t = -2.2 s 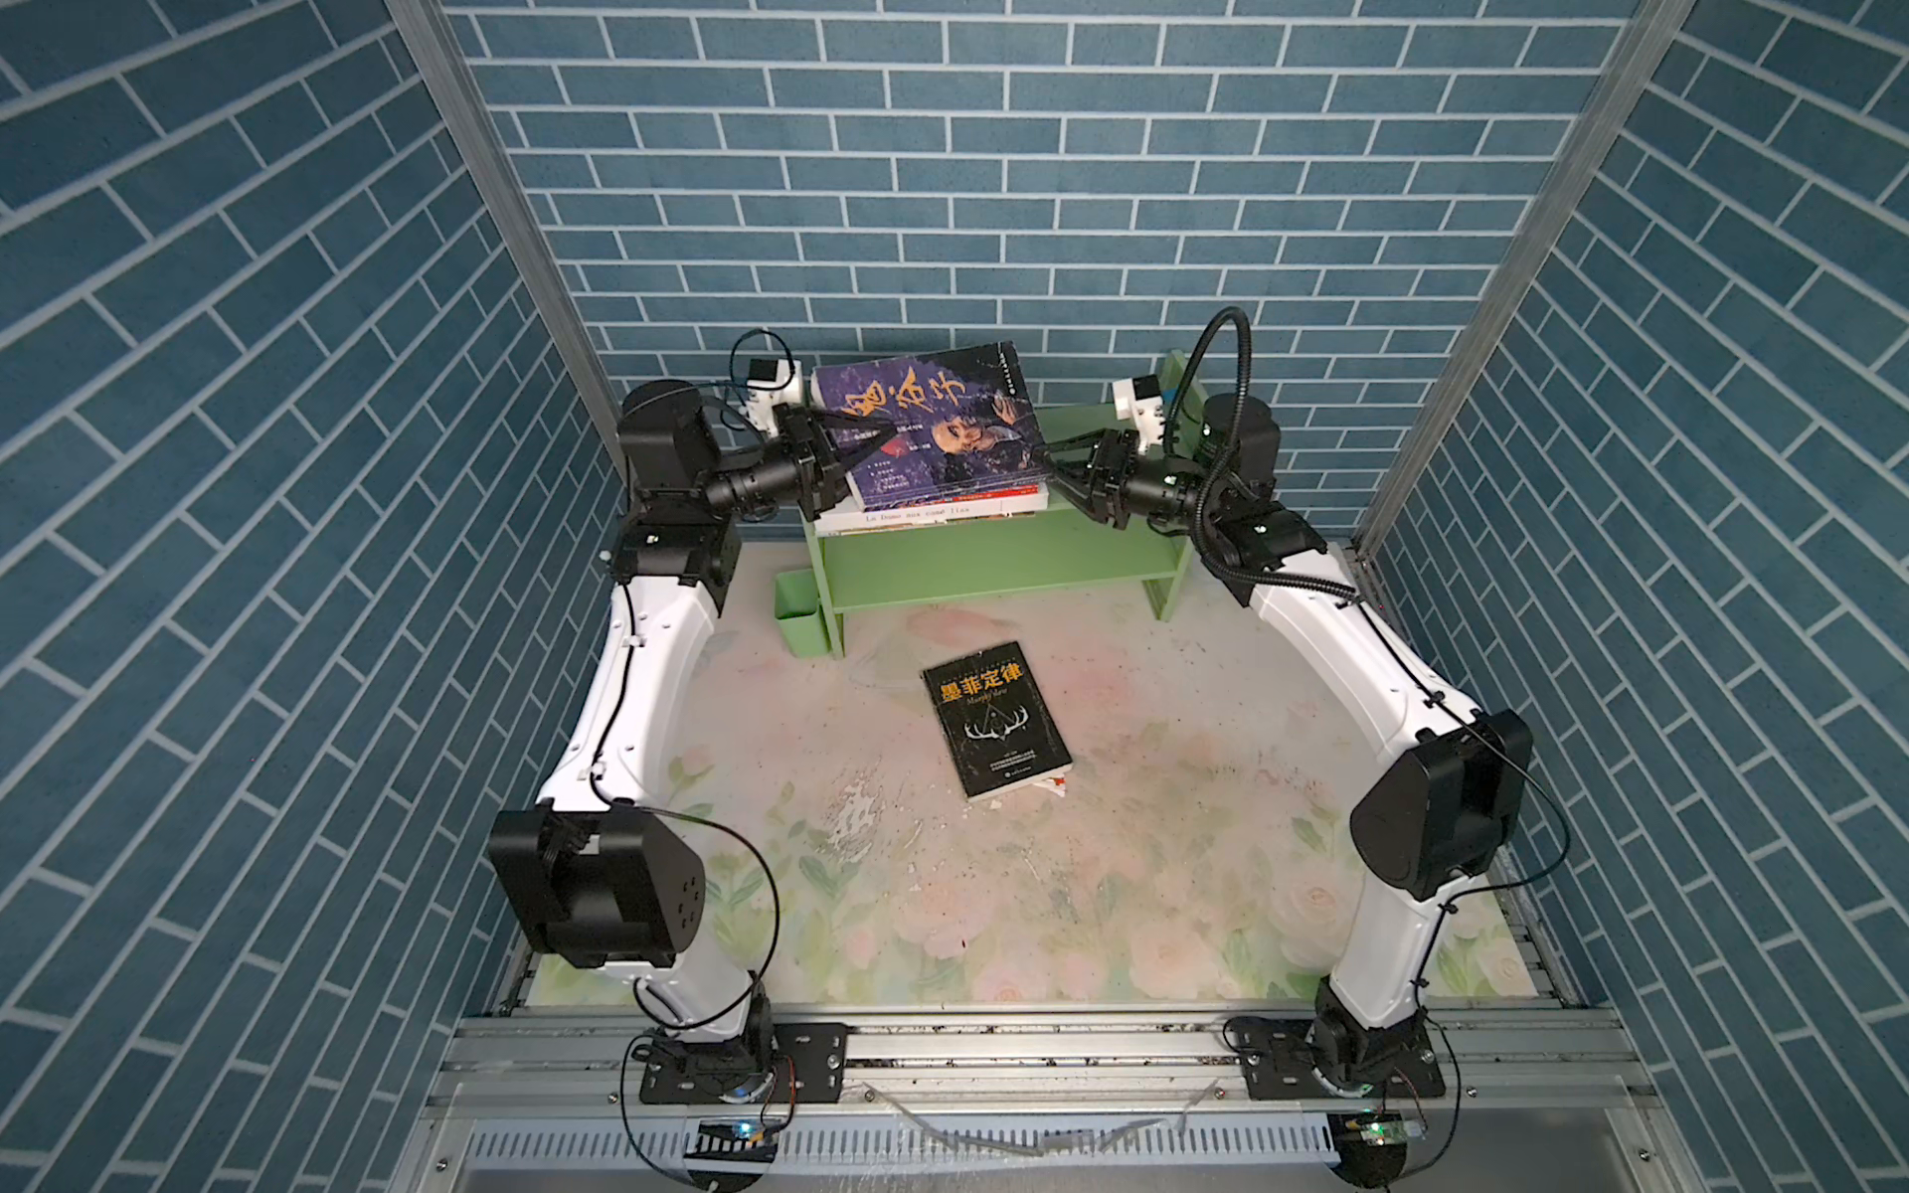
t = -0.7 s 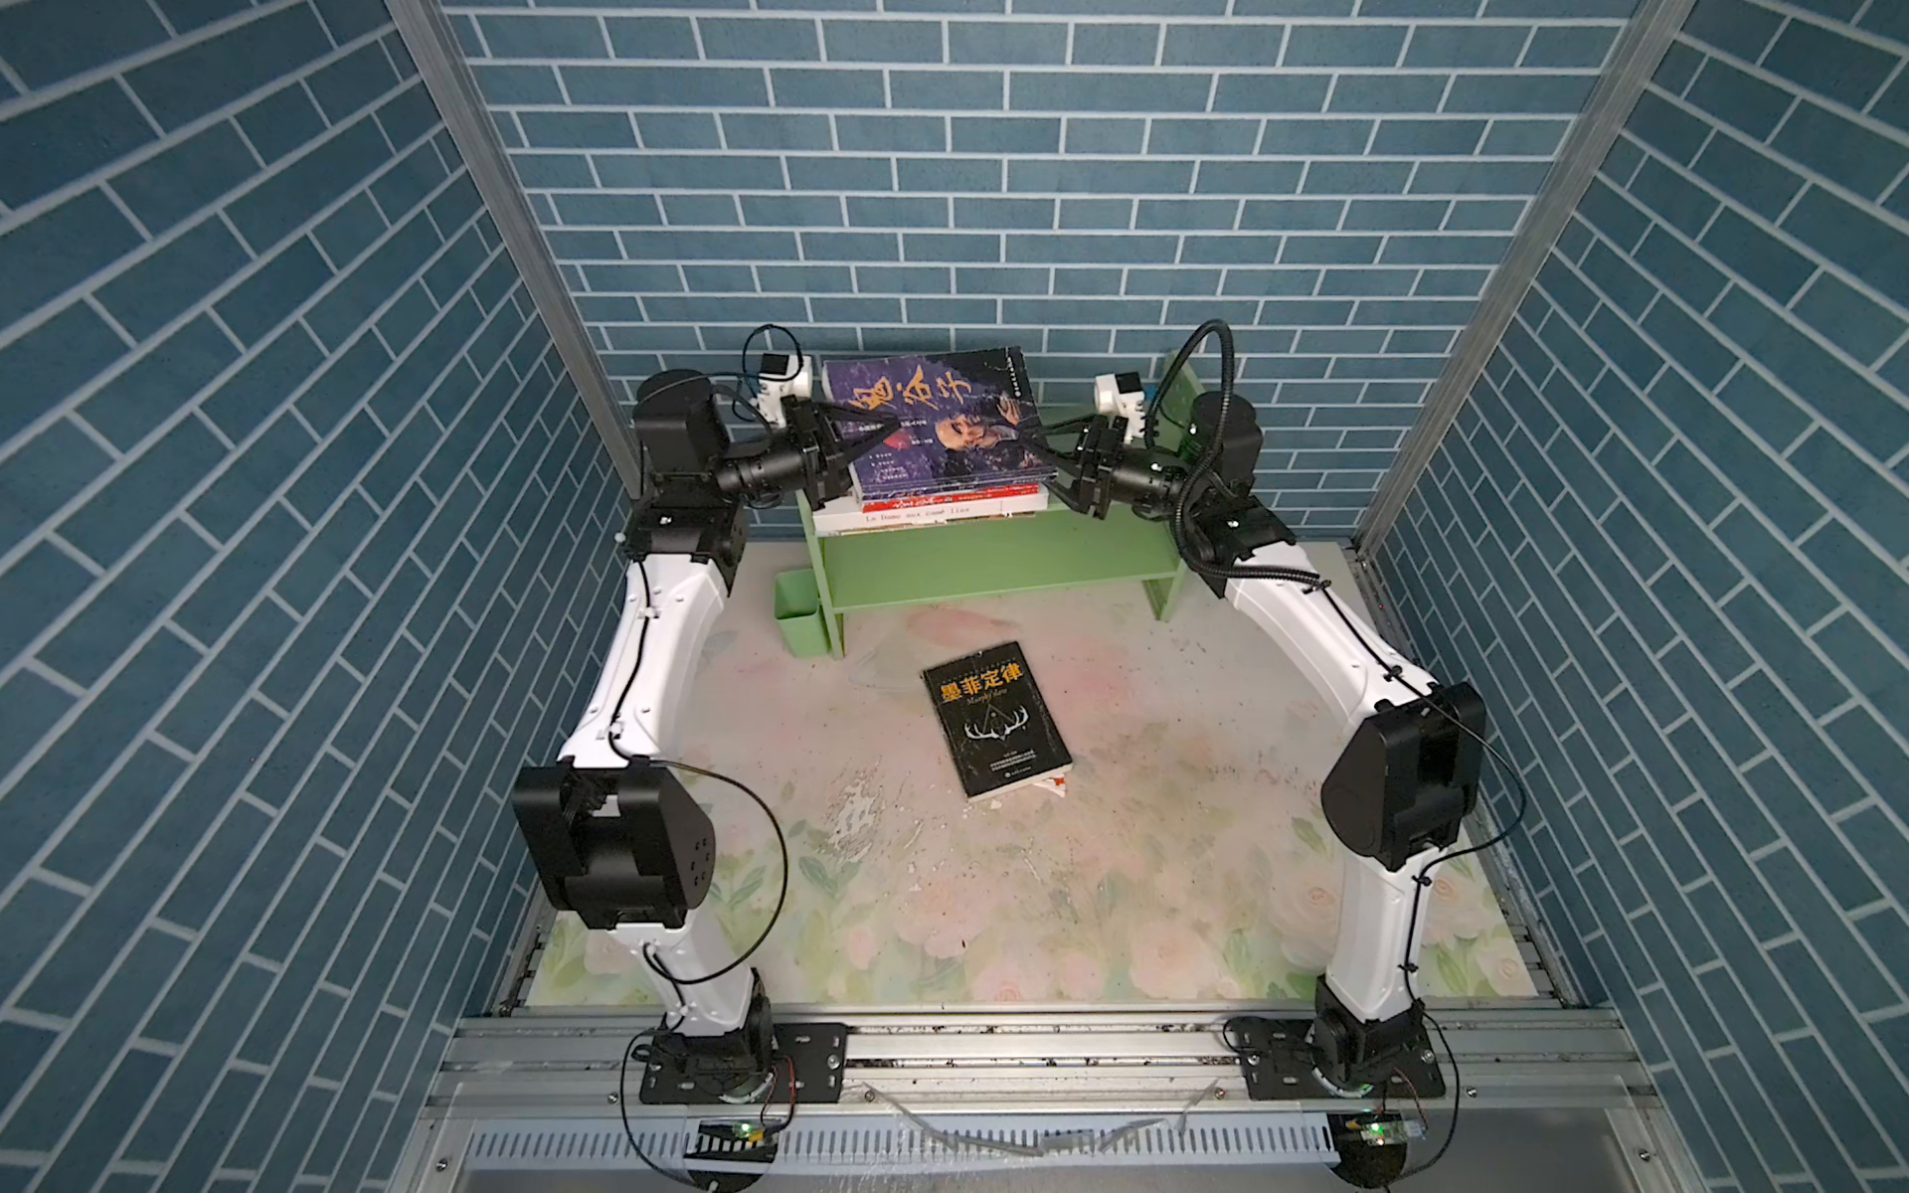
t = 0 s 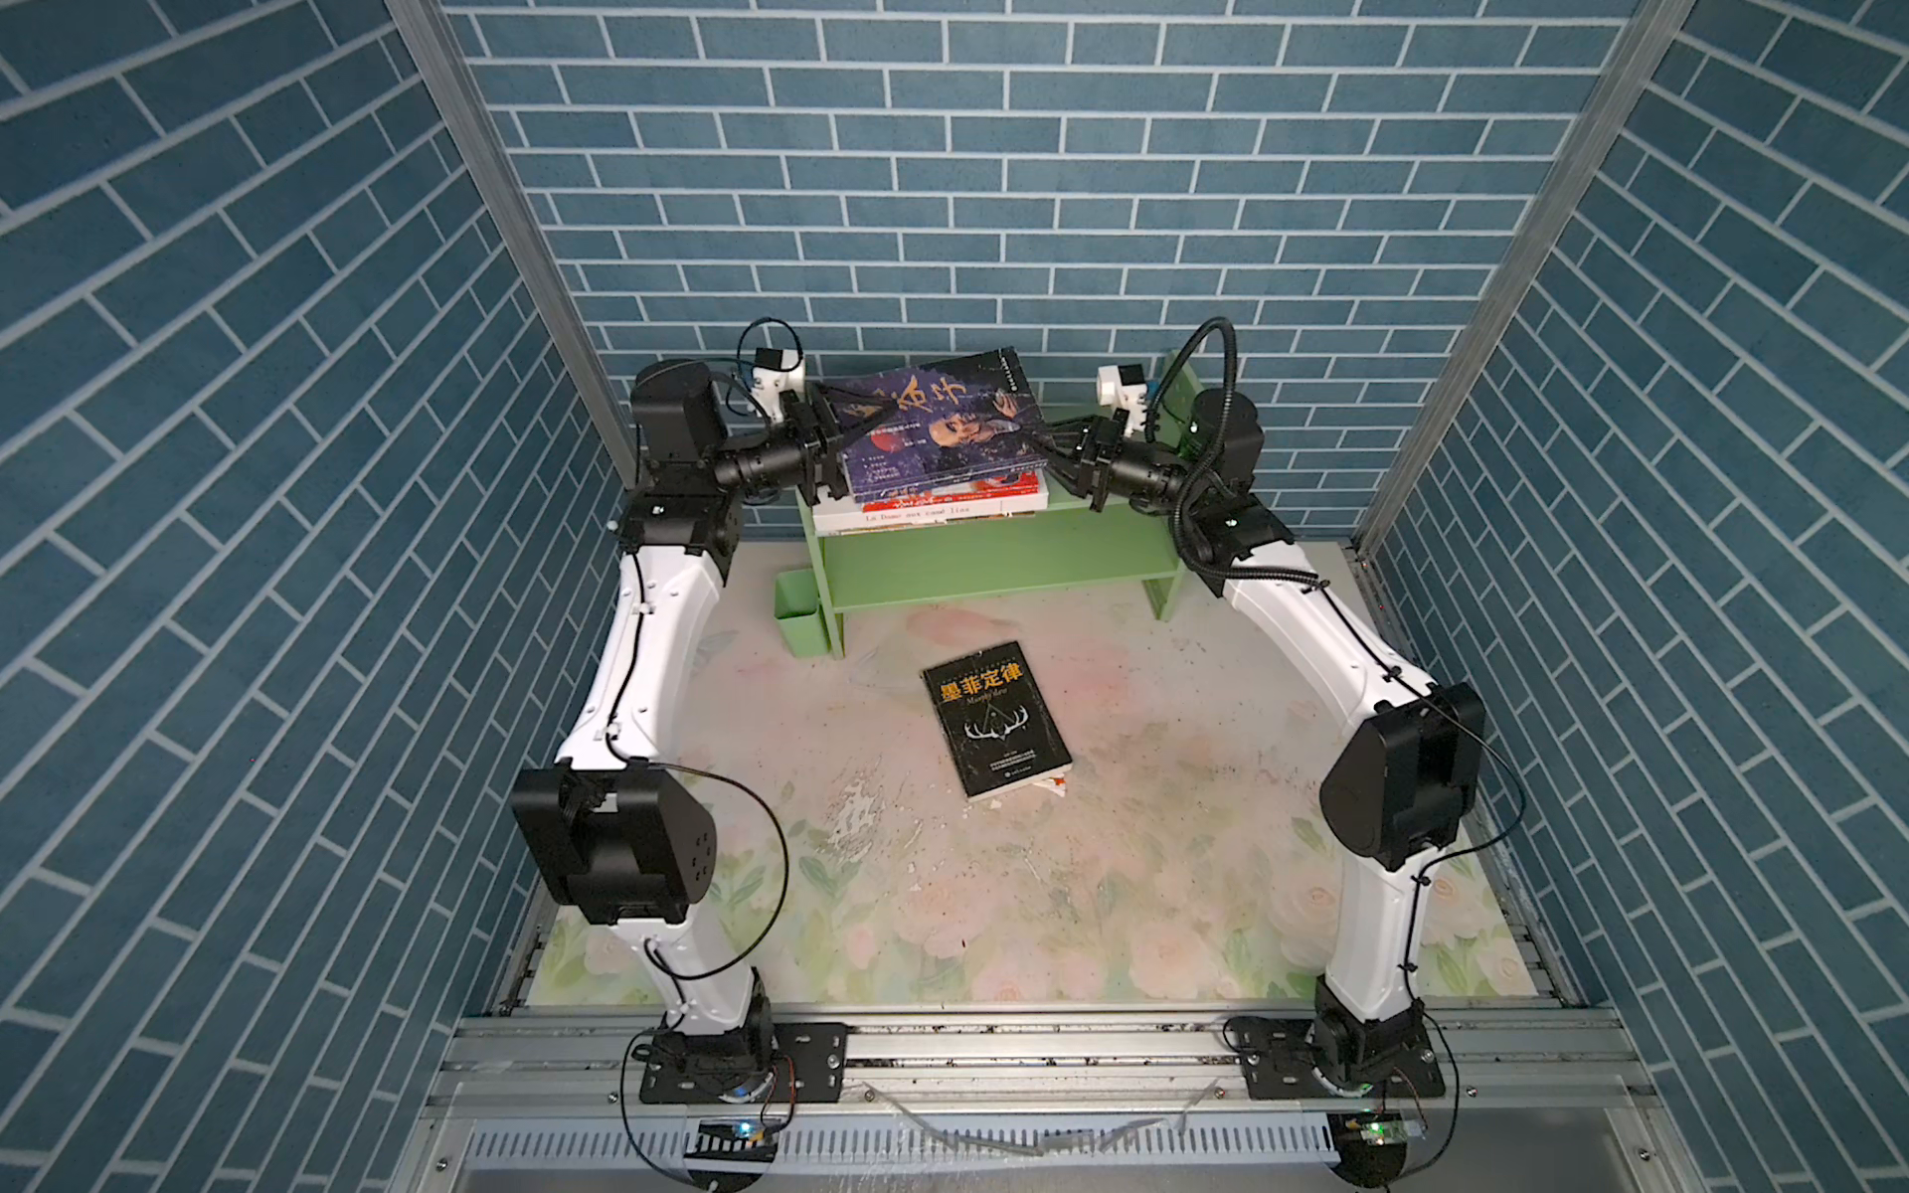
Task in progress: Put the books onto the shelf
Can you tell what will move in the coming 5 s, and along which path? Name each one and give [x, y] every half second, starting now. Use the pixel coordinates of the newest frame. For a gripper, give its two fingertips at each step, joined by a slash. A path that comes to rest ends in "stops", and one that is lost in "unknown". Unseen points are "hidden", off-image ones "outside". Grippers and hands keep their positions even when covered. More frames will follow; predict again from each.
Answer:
robot's left gripper: [888, 442]/[893, 404] [839, 461]/[858, 419] [798, 506]/[824, 457] [798, 512]/[824, 462] [801, 517]/[825, 467] [802, 522]/[826, 472] [802, 527]/[826, 477] [805, 539]/[832, 487] [838, 572]/[869, 523] stops
robot's right gripper: [1025, 430]/[1025, 437] [1024, 401]/[1026, 407] [1018, 426]/[1020, 432] [1014, 444]/[1016, 450] [1014, 441]/[1016, 447] [1020, 434]/[1031, 449] [1028, 423]/[1042, 439] [1033, 469]/[1061, 487] [1046, 502]/[1093, 520] [1042, 492]/[1095, 506] [1043, 507]/[1096, 518]

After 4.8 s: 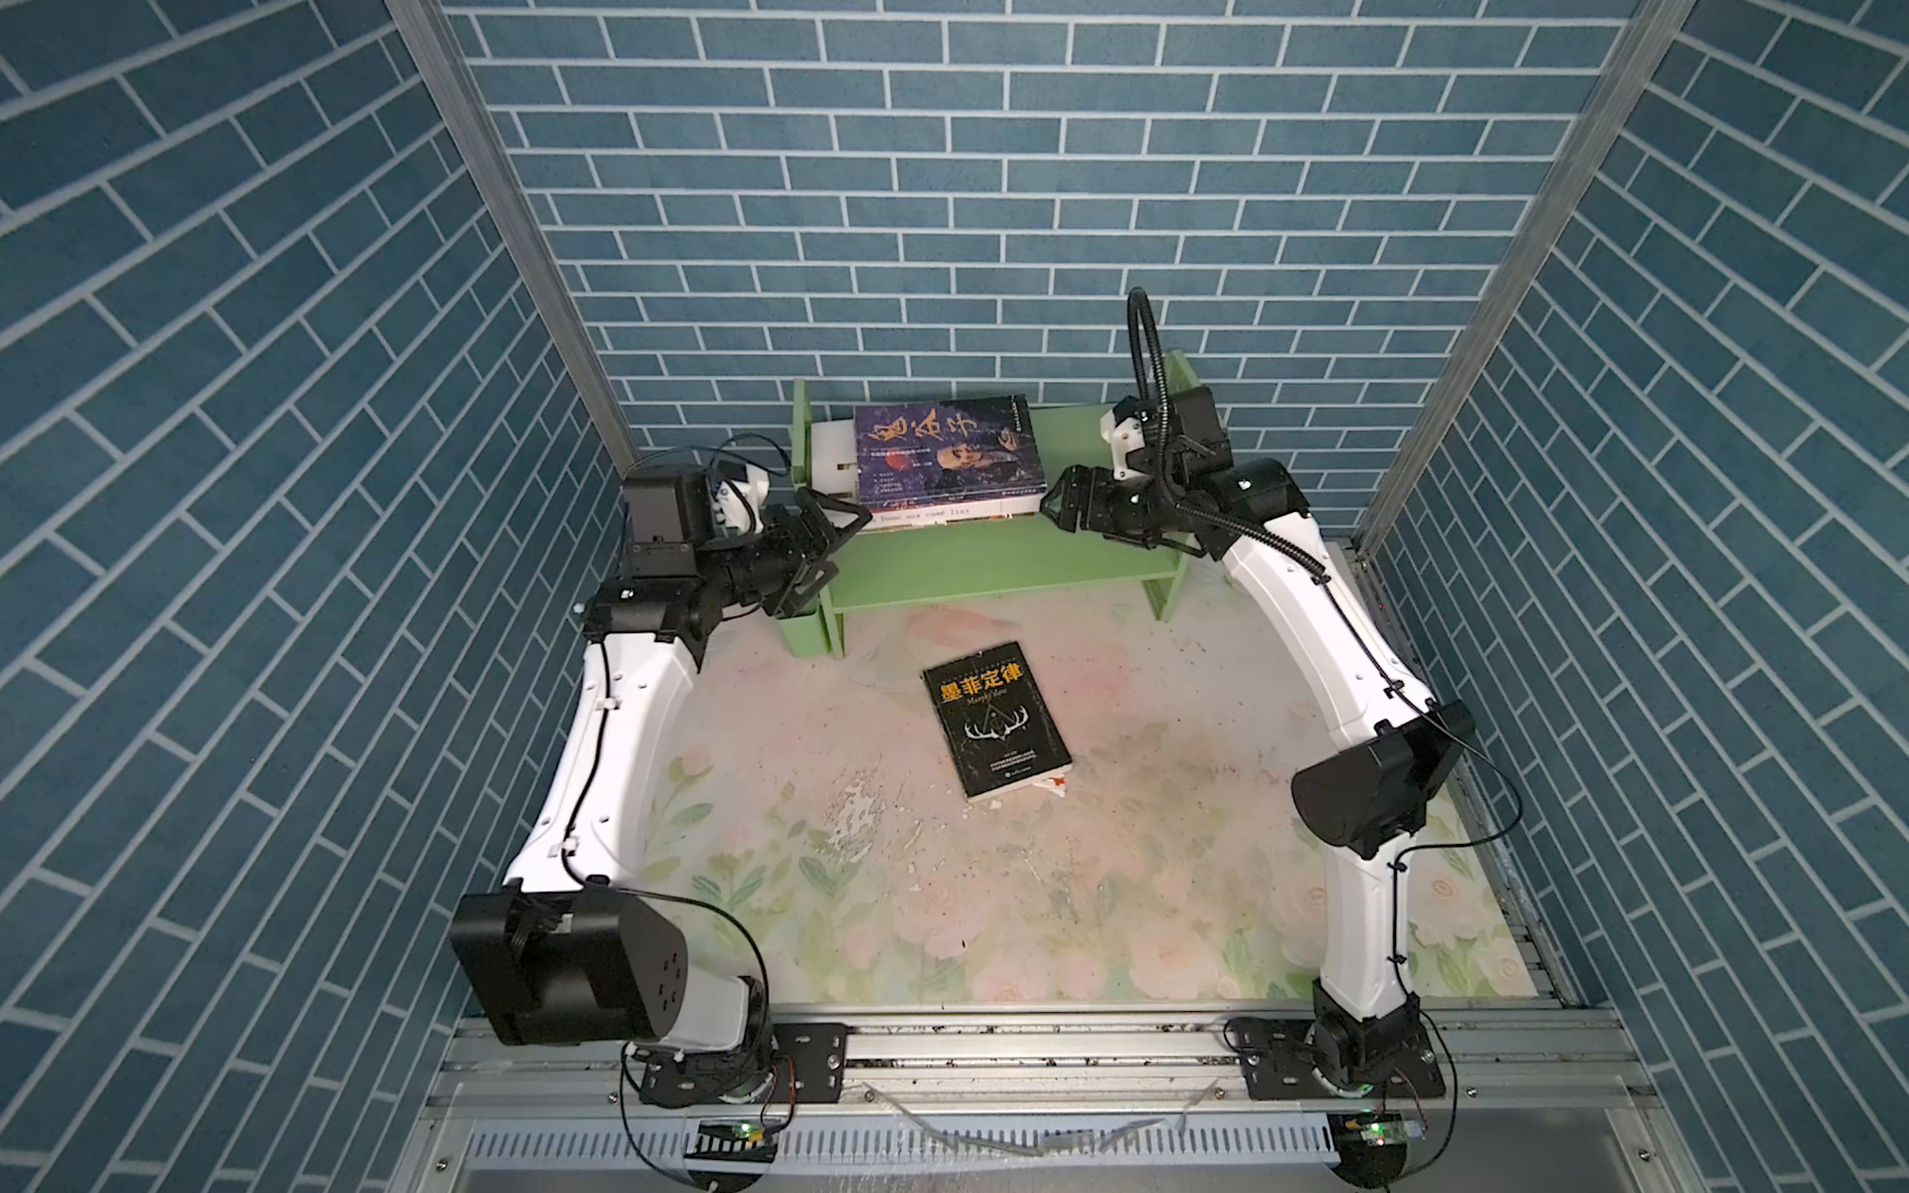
black book with yellow title: [996, 719] [996, 719] [996, 719] [996, 719] [996, 719] [996, 719] [1000, 717] [1002, 707] [996, 686] [990, 698] [1014, 656]
robot's left gripper: [838, 564]/[869, 514] [836, 563]/[868, 512] [836, 566]/[868, 514] [837, 591]/[869, 539] [886, 681]/[924, 629] [925, 764]/[962, 710] [951, 762]/[987, 710] [975, 750]/[1007, 700] [993, 703]/[1005, 662] [981, 719]/[987, 708] [999, 677]/[1005, 671]
robot's right gripper: [1043, 506]/[1096, 518] [1036, 498]/[1089, 509] [1031, 495]/[1082, 505] [1040, 520]/[1090, 529] [1071, 577]/[1119, 587] [1055, 669]/[1100, 682] [1027, 687]/[1067, 701] [1001, 670]/[1038, 682] [992, 681]/[1027, 694] [986, 690]/[1021, 704] [1025, 604]/[1062, 626]

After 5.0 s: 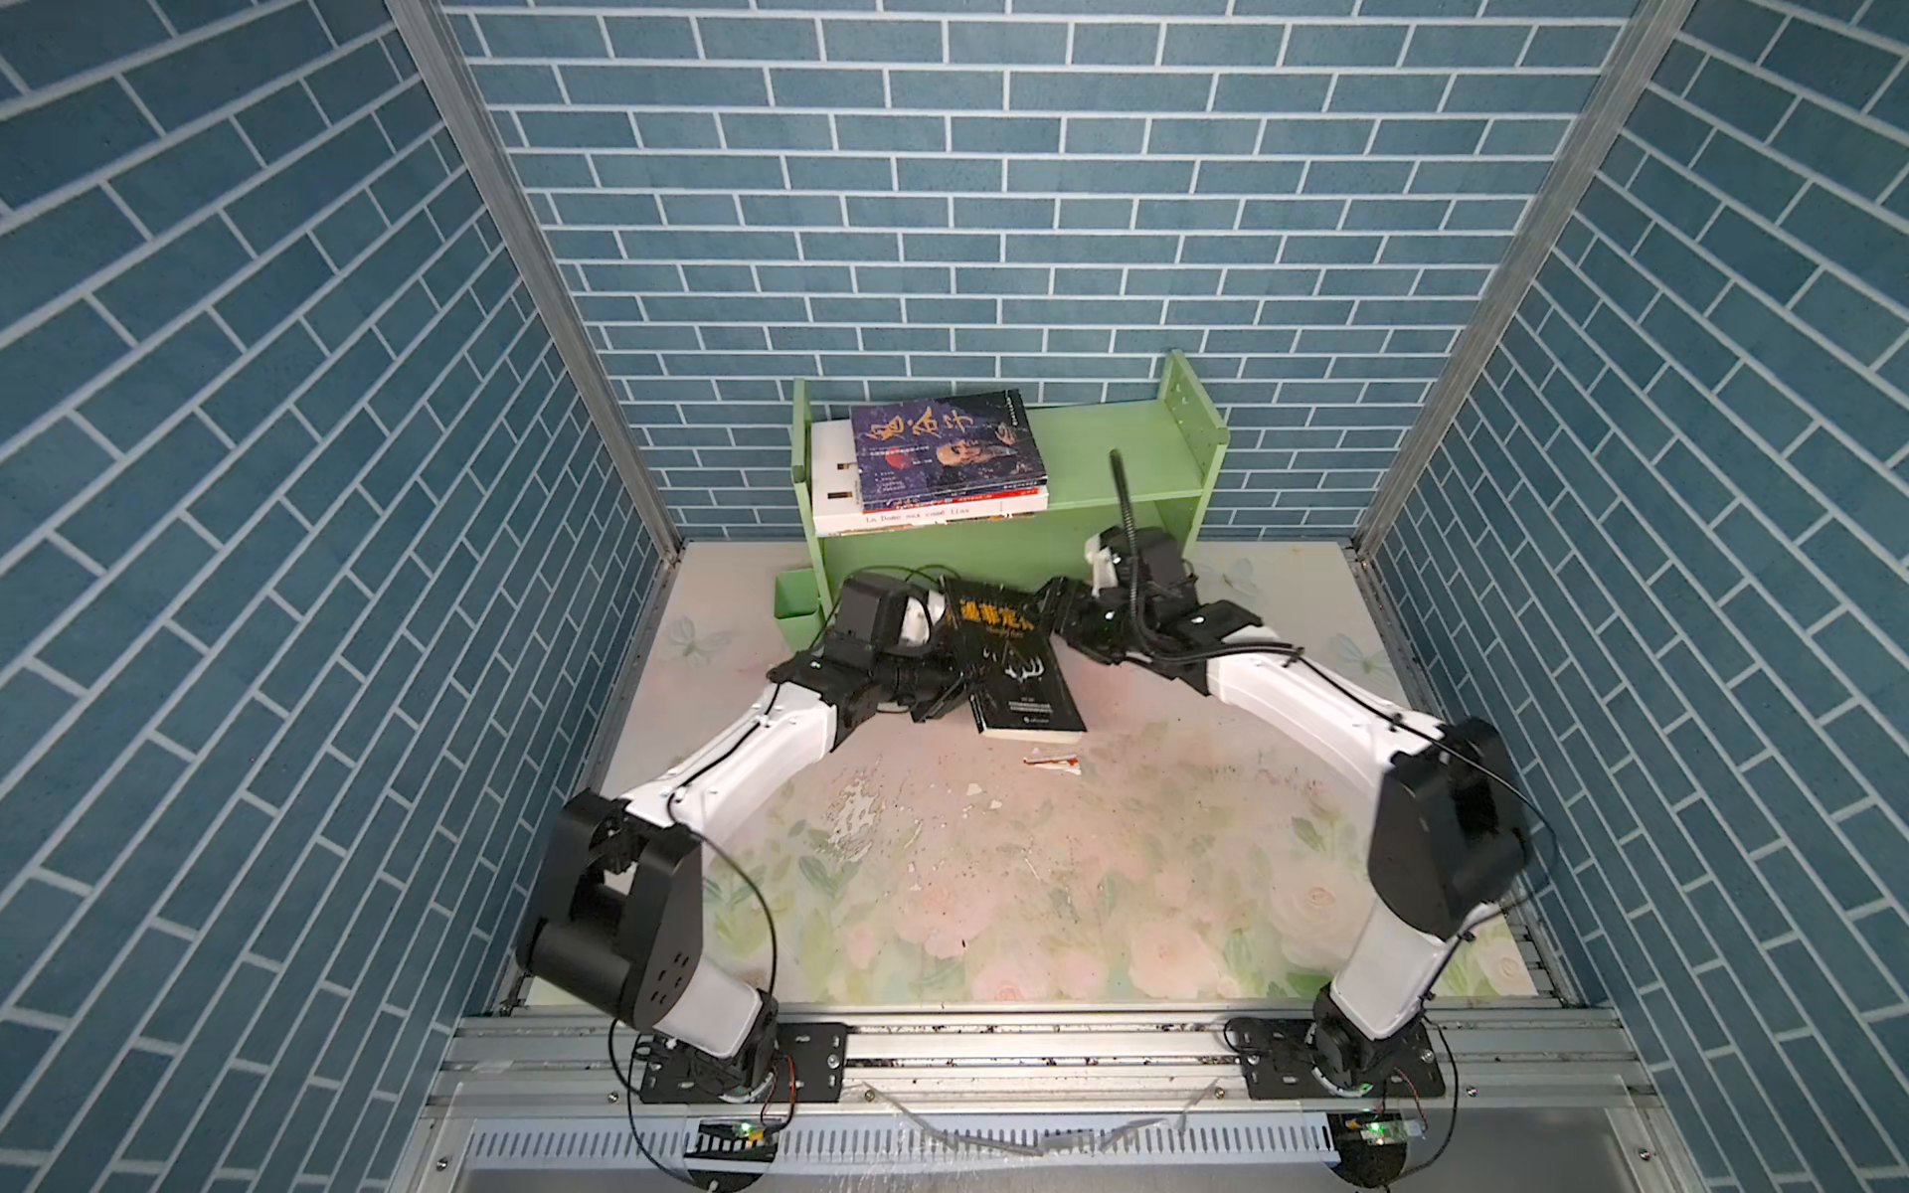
black book with yellow title: [1014, 656] [1023, 473] [1012, 352] [987, 341] [983, 364] [1022, 403] [1023, 438] [1016, 450] [1010, 457] [971, 432] [940, 418]
robot's left gripper: [999, 677]/[1005, 671] [1028, 525]/[1034, 523] [1003, 379]/[1008, 372] [985, 392]/[989, 384] [988, 398]/[995, 385] [899, 437]/[919, 390] [906, 480]/[920, 428] [928, 479]/[934, 445] [927, 470]/[930, 462] [899, 433]/[902, 424] [860, 430]/[864, 421]
robot's right gripper: [1025, 604]/[1062, 626] [1141, 435]/[1174, 473] [1102, 413]/[1114, 446] [1046, 390]/[1047, 426] [1027, 398]/[1025, 408] [1061, 425]/[1059, 432] [1085, 449]/[1083, 457] [1076, 486]/[1075, 494] [1076, 471]/[1072, 491] [1087, 426]/[1081, 466] [1096, 455]/[1110, 488]

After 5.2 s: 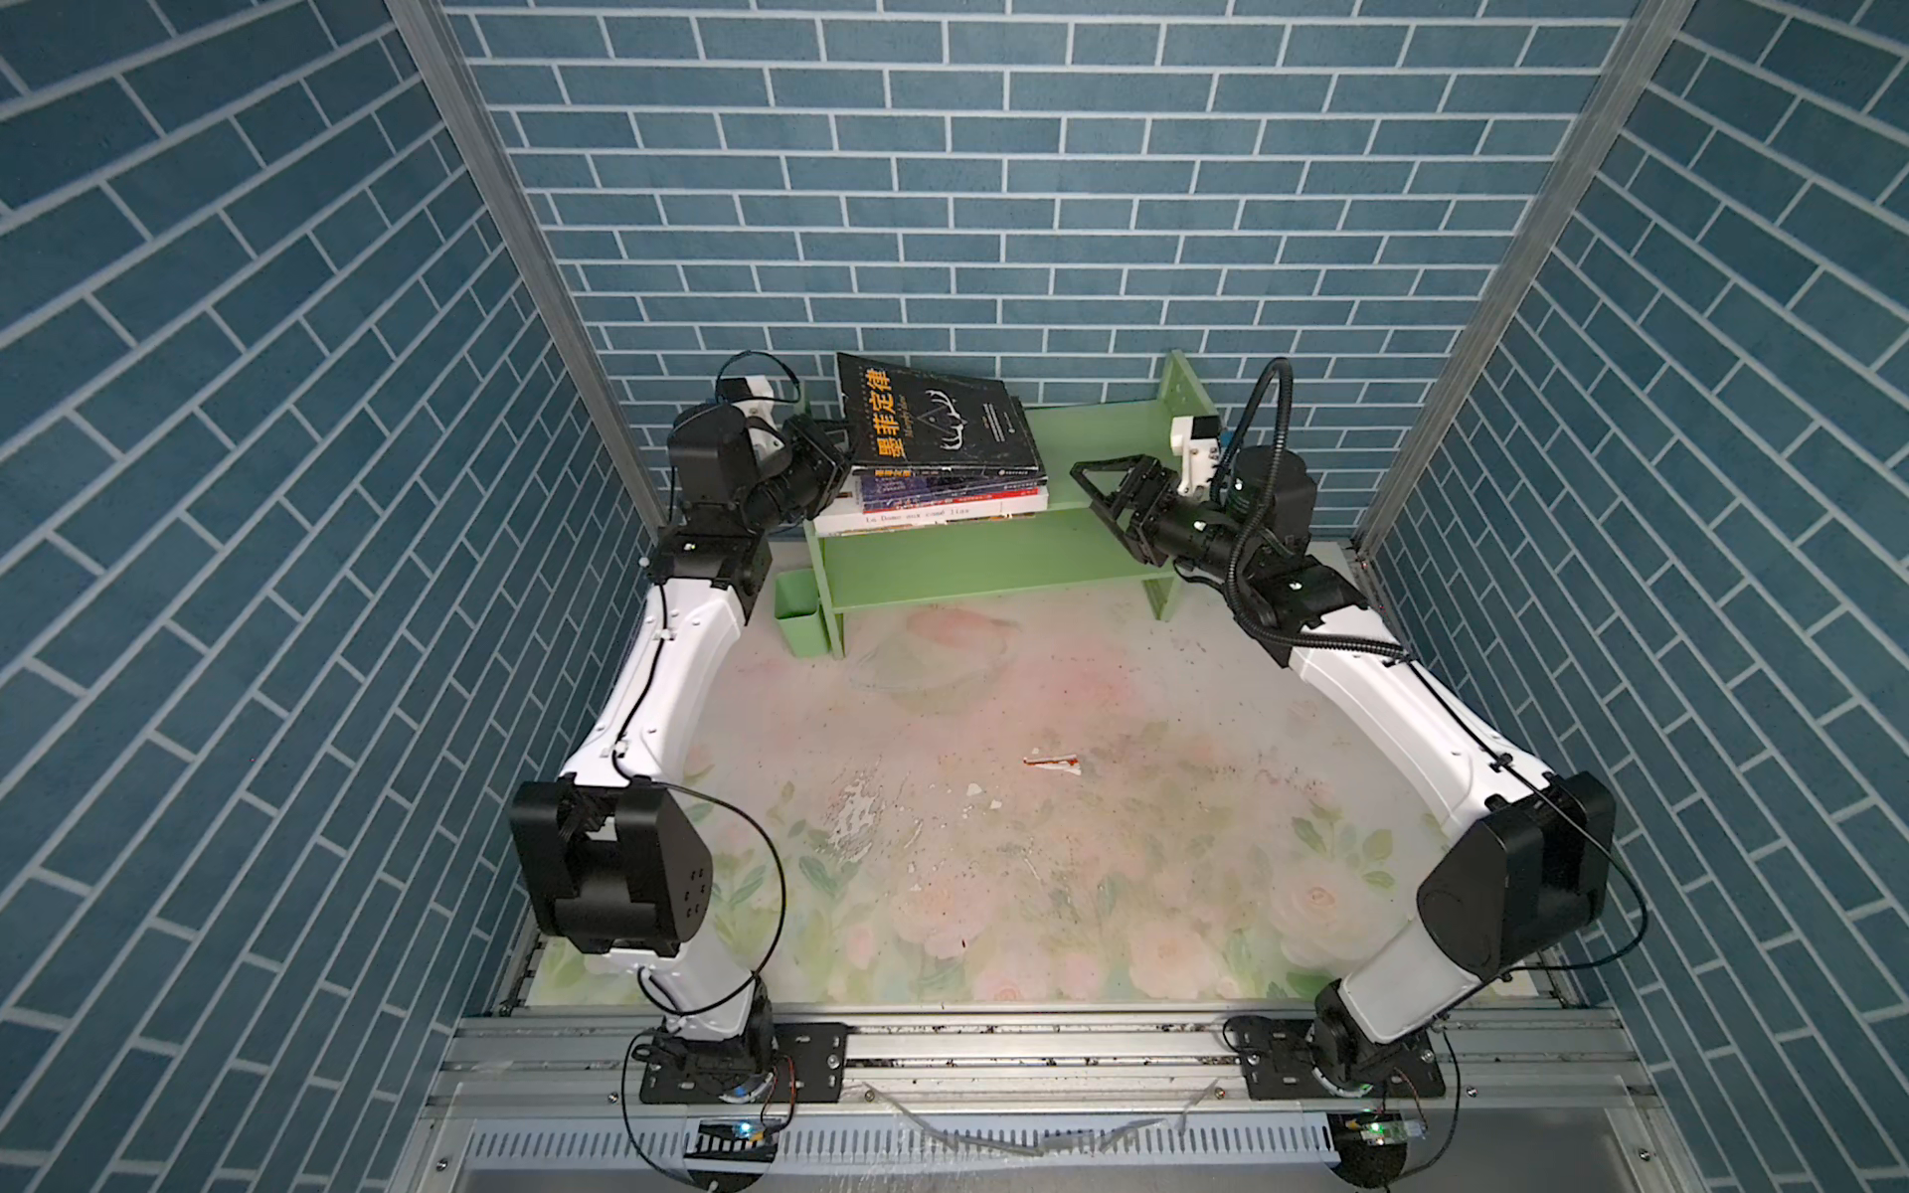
robot's left gripper: [860, 431]/[864, 423] [867, 432]/[870, 424] [877, 453]/[880, 445] [872, 460]/[883, 432] [847, 456]/[876, 405] [841, 467]/[882, 417] [848, 557]/[898, 510] [928, 539]/[973, 490] [943, 515]/[986, 463] [951, 502]/[989, 447] [929, 493]/[962, 435]
robot's right gripper: [1079, 467]/[1097, 499] [1071, 453]/[1090, 485] [1045, 443]/[1064, 474] [1039, 437]/[1058, 468] [1032, 443]/[1051, 473] [1031, 444]/[1050, 474] [1037, 431]/[1057, 461] [1039, 437]/[1060, 466] [1027, 419]/[1047, 449] stops

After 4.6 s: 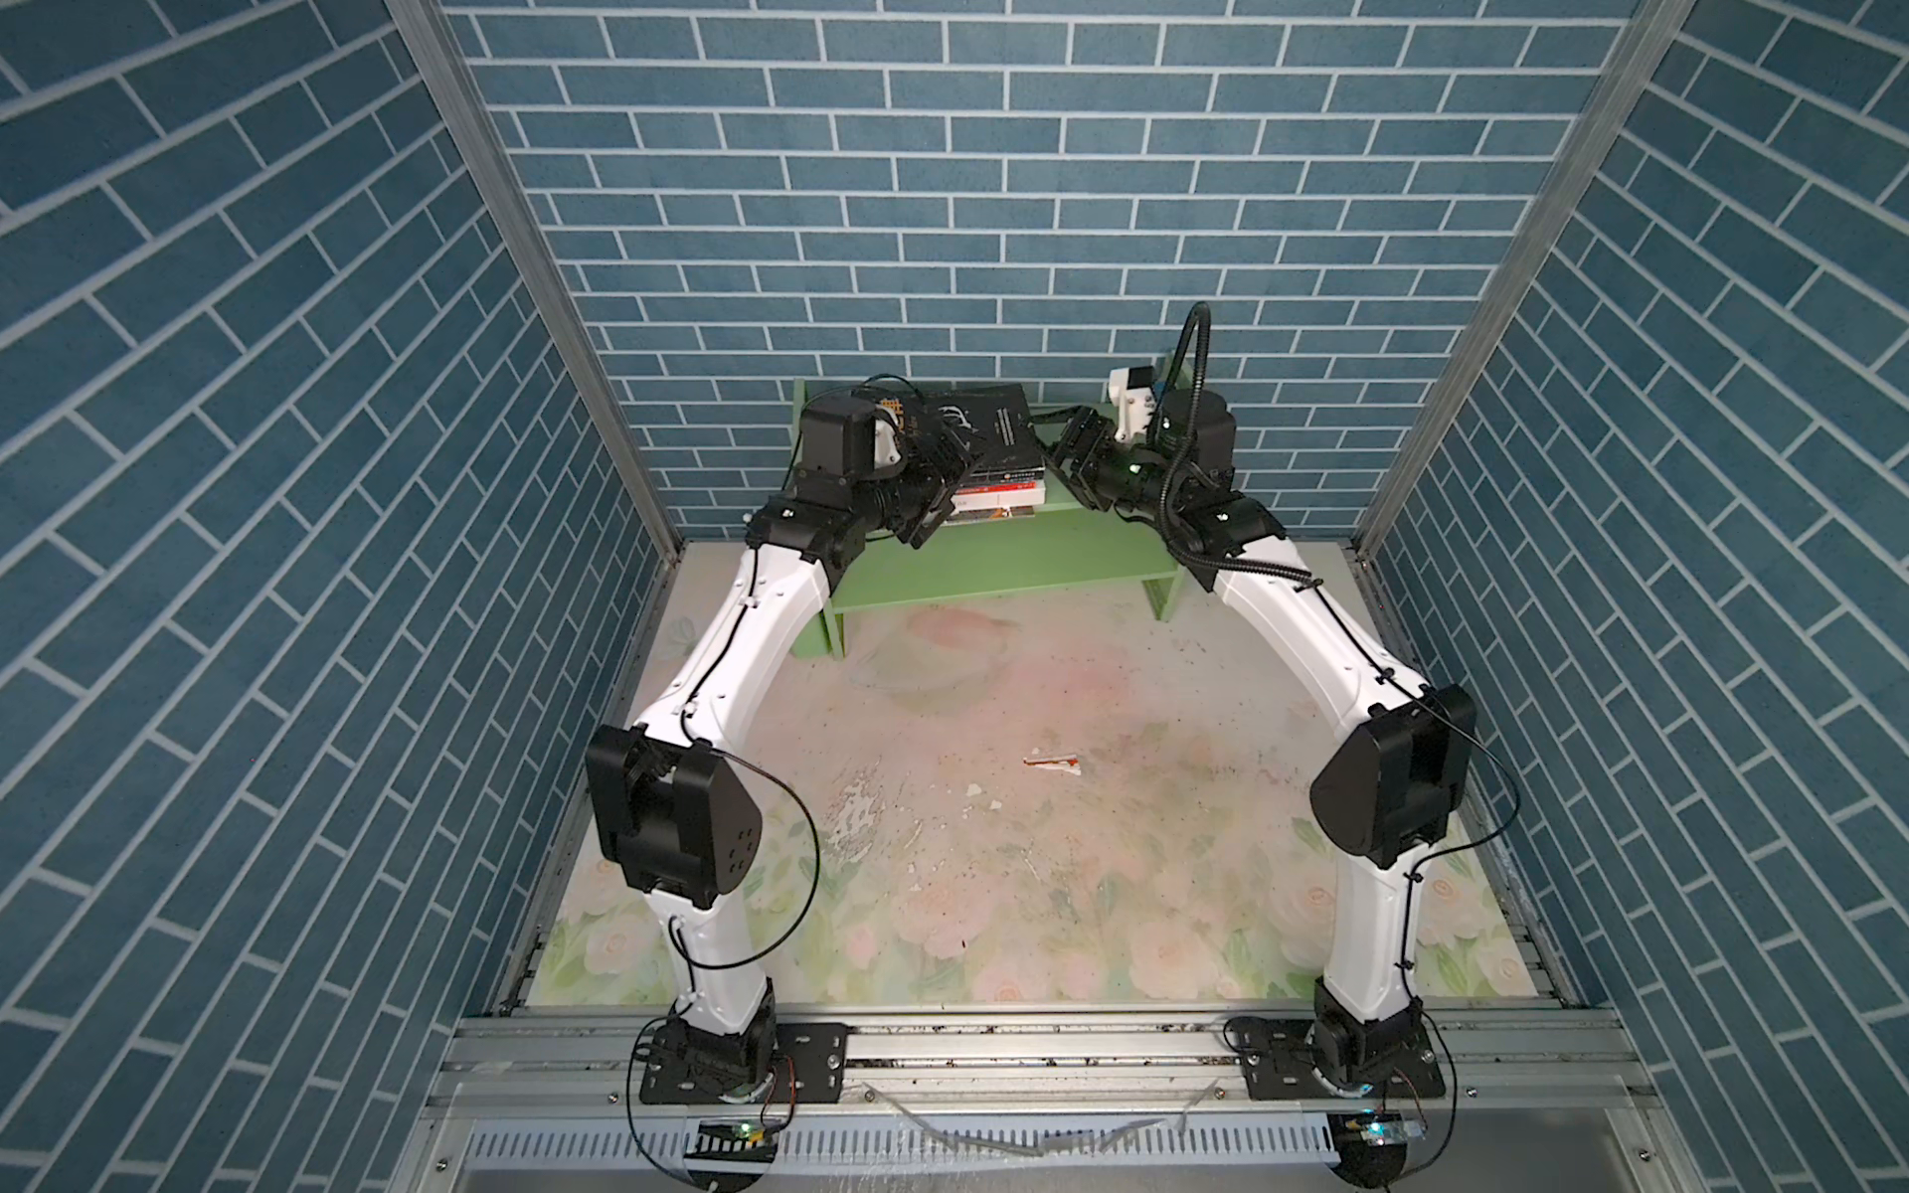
robot's left gripper: [951, 499]/[989, 444] [926, 492]/[958, 433] [927, 482]/[954, 418] [916, 486]/[943, 422] [848, 561]/[901, 516] [702, 723]/[785, 699] [709, 727]/[787, 711] [720, 706]/[796, 697] stops
robot's right gripper: [1019, 424]/[1041, 453] [1017, 426]/[1038, 455] [1015, 428]/[1036, 457] [1017, 435]/[1039, 463] [1120, 453]/[1161, 477] [1358, 617]/[1452, 659] [1393, 702]/[1488, 746] [1356, 725]/[1439, 764] [1297, 690]/[1374, 707] stops

